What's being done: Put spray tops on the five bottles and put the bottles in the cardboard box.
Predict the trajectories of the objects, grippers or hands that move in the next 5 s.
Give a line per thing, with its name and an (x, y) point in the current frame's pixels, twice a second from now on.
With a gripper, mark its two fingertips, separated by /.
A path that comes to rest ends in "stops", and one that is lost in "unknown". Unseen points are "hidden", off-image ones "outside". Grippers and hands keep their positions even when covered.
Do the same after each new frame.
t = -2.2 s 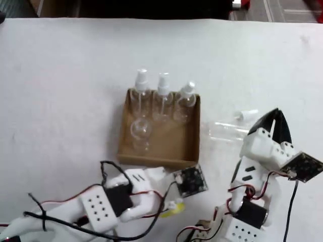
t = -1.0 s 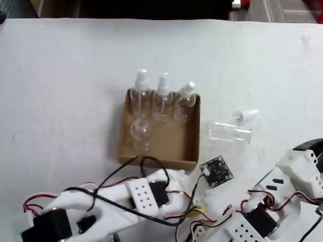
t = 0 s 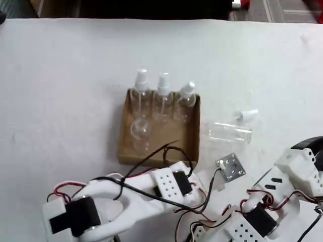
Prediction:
white spray top with tube: hidden hidden (183, 157) (174, 140) (170, 127) (176, 137) (175, 140) (172, 140) (173, 137) (186, 136) (191, 135)
left gripper: (199, 187)/(203, 195) (186, 169)/(192, 179) (172, 156)/(179, 168) (160, 142)/(169, 153) (155, 133)/(166, 143) (161, 141)/(171, 153) (159, 144)/(168, 156) (155, 146)/(160, 154) (147, 143)/(149, 147) (126, 129)/(130, 130) (62, 104)/(66, 105)
right gripper: (322, 136)/(322, 139) (322, 136)/(322, 139) (322, 135)/(322, 138) (262, 128)/(264, 128) (188, 129)/(192, 126) (156, 144)/(159, 141) (163, 136)/(166, 133) (170, 129)/(174, 127) (171, 130)/(175, 127) (181, 132)/(184, 129) (183, 137)/(191, 125)

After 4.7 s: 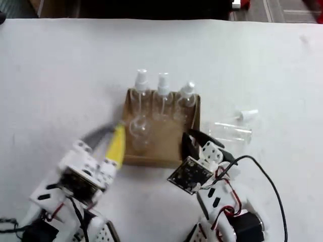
left gripper: (117, 124)/(122, 124) (46, 100)/(51, 101) (22, 95)/(26, 95) (20, 96)/(24, 96) stops
right gripper: (184, 132)/(188, 129) (181, 135)/(193, 124) (181, 134)/(197, 127) (183, 136)/(199, 131) (184, 137)/(200, 133) (184, 140)/(199, 135) (183, 144)/(198, 136) (182, 145)/(198, 136) (184, 146)/(200, 140) stops

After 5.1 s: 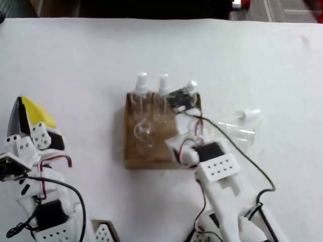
clear bottle with spray top: (142, 100) (143, 101) (144, 102) (144, 103) (141, 104) (137, 104) stops
clear bottle with spray top: (164, 102) (164, 103) (165, 103) (165, 104) (163, 105) (160, 105) stops
clear bottle with spray top: (186, 103) (187, 104) (188, 104) (188, 104) (184, 104) (179, 104) (177, 102) (180, 103) stops
left gripper: (19, 96)/(23, 96) (20, 96)/(23, 96) (20, 96)/(23, 96) (20, 96)/(24, 96) (20, 96)/(24, 96) (20, 96)/(24, 96) (20, 96)/(24, 96) (22, 97)/(25, 97) (29, 101)/(33, 101) (37, 106)/(40, 105) (40, 107)/(43, 107)
right gripper: (182, 146)/(197, 139) (184, 146)/(199, 140) (186, 146)/(201, 141) (188, 146)/(202, 141) (187, 145)/(200, 141) (188, 144)/(199, 140) (188, 139)/(199, 136) (194, 134)/(207, 132) (223, 140)/(234, 142) (251, 147)/(262, 151) (262, 150)/(270, 151)

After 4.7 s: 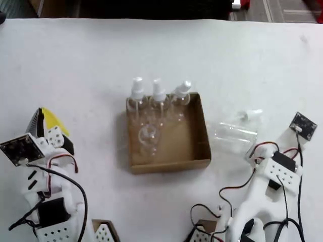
white spray top with tube: hidden hidden hidden (263, 150) hidden hidden hidden hidden hidden hidden (265, 86)
white spray top with tube: (244, 115) (244, 115) (244, 115) (244, 115) (243, 113) (242, 110) stops
right gripper: (262, 149)/(273, 155) (261, 150)/(267, 149) (261, 150)/(262, 143) (260, 151)/(257, 137) (259, 151)/(256, 137) (258, 152)/(254, 138) (257, 155)/(253, 143) (258, 156)/(255, 145) (257, 139)/(260, 127) (257, 107)/(269, 102) (258, 74)/(278, 77)

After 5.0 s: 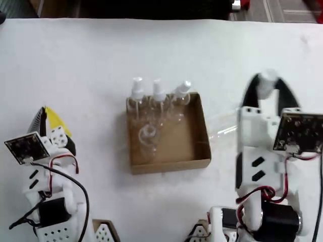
white spray top with tube: (265, 86) (225, 91) (185, 97) (145, 102) (143, 108) (145, 111) (149, 127) stops
right gripper: (258, 74)/(278, 77) (216, 82)/(234, 80) (174, 90)/(189, 84) (133, 97)/(145, 87) (130, 102)/(142, 94) (133, 106)/(144, 96) (134, 107)/(148, 94) (210, 74)/(231, 69) (256, 103)/(279, 101) (245, 92)/(266, 90) (243, 102)/(264, 99)

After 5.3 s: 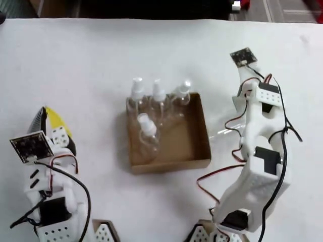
white spray top with tube: (241, 108) (245, 116) (248, 122) stops
clear plastic bottle: (233, 129) (233, 148) (234, 164) hidden hidden hidden hidden hidden (210, 111) (195, 118) (185, 130)
right gripper: (242, 109)/(262, 104) (250, 128)/(268, 118) (253, 145)/(269, 131) (238, 157)/(254, 140) (224, 169)/(238, 150) (233, 158)/(248, 140) (242, 147)/(258, 130) (226, 130)/(248, 114) (194, 109)/(224, 95) (175, 110)/(205, 101) (170, 124)/(193, 115)

